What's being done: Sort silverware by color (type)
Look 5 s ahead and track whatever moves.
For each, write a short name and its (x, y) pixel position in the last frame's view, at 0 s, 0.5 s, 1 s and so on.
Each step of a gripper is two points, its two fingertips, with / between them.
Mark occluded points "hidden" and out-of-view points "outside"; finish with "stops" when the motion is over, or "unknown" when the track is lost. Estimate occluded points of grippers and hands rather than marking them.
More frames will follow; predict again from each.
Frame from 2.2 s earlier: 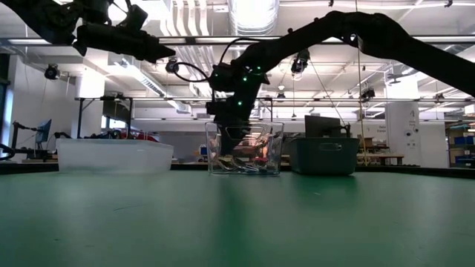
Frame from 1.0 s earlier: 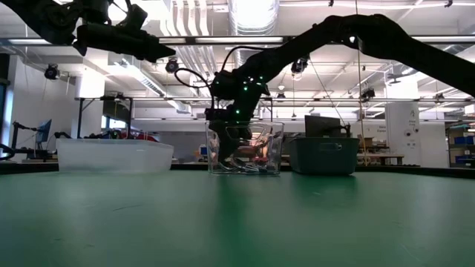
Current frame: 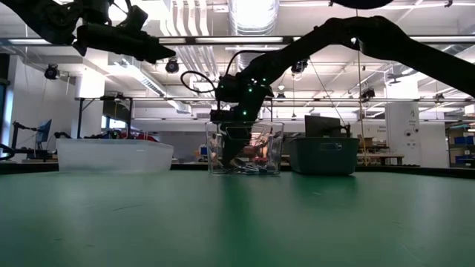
robot's right gripper: (223, 162)/(226, 162) (222, 161)/(227, 159) (241, 158)/(243, 159) (243, 169)/(243, 169) (231, 166)/(231, 166) (230, 165)/(231, 165) (239, 162)/(239, 162) (245, 168)/(245, 168) (226, 163)/(226, 163) (221, 158)/(221, 158) (218, 158)/(221, 156)

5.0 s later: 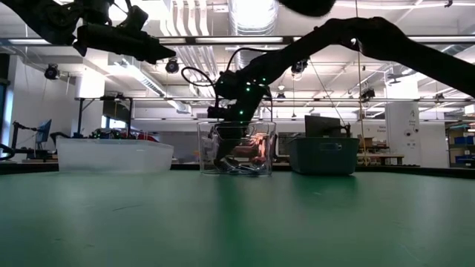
silver metal spoon: (237, 166) (239, 167) (241, 167) (244, 167) (244, 167) stops
robot's right gripper: (218, 158)/(221, 156) (217, 165)/(219, 163) (217, 161)/(217, 161) (223, 150)/(223, 150) (220, 145)/(220, 145) (221, 148)/(221, 148) (220, 148)/(224, 148) (232, 143)/(234, 143) (234, 162)/(235, 162) (236, 165)/(236, 165) (242, 150)/(242, 150)

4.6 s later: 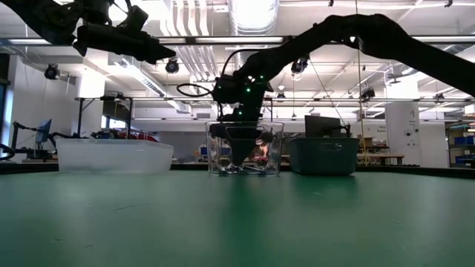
clear plastic bin: (245, 148) (245, 148) (245, 148) (245, 148) (245, 148) (245, 148) (248, 148) (252, 148) (257, 148) stops
silver metal spoon: (248, 168) (248, 168) (248, 168) (248, 168) (248, 168) (248, 168) (251, 168) (255, 167) (260, 167) stops
robot's right gripper: (236, 165)/(236, 165) (245, 152)/(245, 152) (246, 158)/(247, 157) (245, 161)/(248, 160) (245, 164)/(247, 163) (245, 172)/(248, 171) (246, 172)/(247, 172) (245, 163)/(246, 163) (245, 161)/(246, 161) (249, 162)/(249, 162) (246, 161)/(252, 161)

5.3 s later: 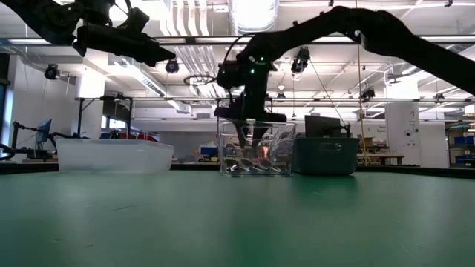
robot's left gripper: (174, 55)/(174, 55) (174, 52)/(174, 52) (187, 39)/(187, 39) (201, 49)/(201, 49) (228, 110)/(228, 110) (233, 134)/(233, 134) (229, 135)/(229, 135) (209, 57)/(209, 57) outside outside (110, 2)/(110, 2)
robot's right gripper: (243, 150)/(252, 150) (241, 105)/(243, 106) (244, 69)/(244, 69) (286, 118)/(286, 118) (313, 150)/(313, 150) (299, 141)/(299, 141) (299, 141)/(299, 141) (289, 119)/(289, 119) (296, 57)/(296, 57) (330, 35)/(330, 35) (355, 34)/(355, 34)

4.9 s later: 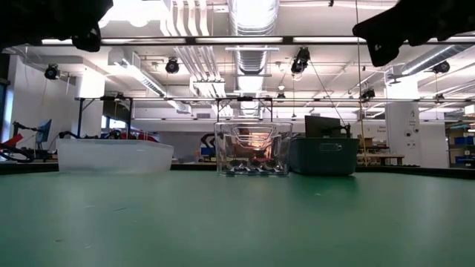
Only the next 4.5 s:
robot's left gripper: (112, 3)/(112, 3) (110, 24)/(110, 24) (112, 38)/(112, 38) (120, 56)/(120, 56) (121, 65)/(121, 65) (122, 66)/(122, 66) stops
robot's right gripper: (351, 30)/(351, 31) (371, 43)/(371, 43) (390, 44)/(390, 44) (381, 73)/(381, 73) (376, 92)/(376, 93) stops

